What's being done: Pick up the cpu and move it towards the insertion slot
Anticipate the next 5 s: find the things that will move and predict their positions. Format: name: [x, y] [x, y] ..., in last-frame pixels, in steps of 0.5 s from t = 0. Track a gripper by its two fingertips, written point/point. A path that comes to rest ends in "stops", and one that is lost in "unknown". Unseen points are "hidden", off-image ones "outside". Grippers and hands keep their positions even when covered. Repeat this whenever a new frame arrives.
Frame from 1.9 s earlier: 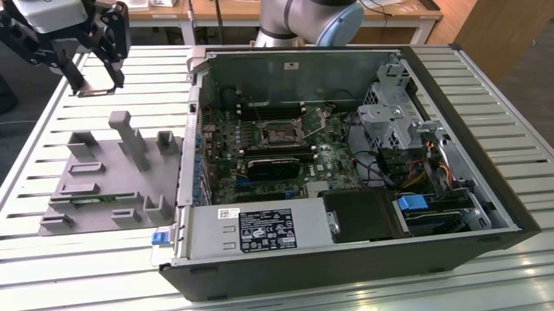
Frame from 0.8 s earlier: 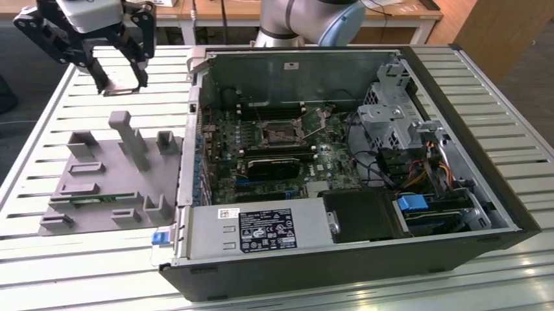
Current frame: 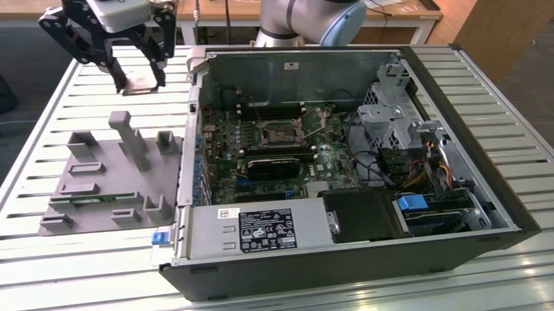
square silver CPU: [140, 81] [151, 81] [162, 81] [174, 81] [185, 80] [196, 80] [207, 80] [218, 80] [229, 80] [239, 80] [251, 79]
gripper: [161, 82]/[128, 84] [173, 81]/[139, 84] [184, 81]/[151, 84] [195, 81]/[162, 83] [206, 80]/[173, 83] [216, 80]/[184, 83] [226, 80]/[194, 82] [236, 80]/[204, 82] [247, 79]/[216, 82] [258, 79]/[227, 81] [269, 79]/[238, 81]

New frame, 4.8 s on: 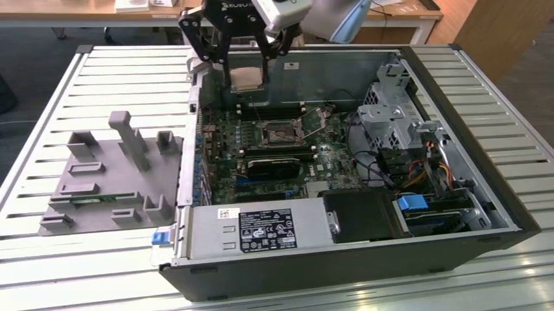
square silver CPU: [246, 79] [258, 79] [267, 79] [273, 78] [274, 74] [275, 71] [278, 70] [281, 68] [283, 67] [285, 65] [286, 62]
gripper: [265, 79]/[234, 81] [275, 79]/[244, 81] [284, 78]/[254, 81] [290, 77]/[259, 80] [291, 74]/[261, 76] [291, 70]/[262, 72] [296, 67]/[267, 69] [300, 66]/[272, 68] stops

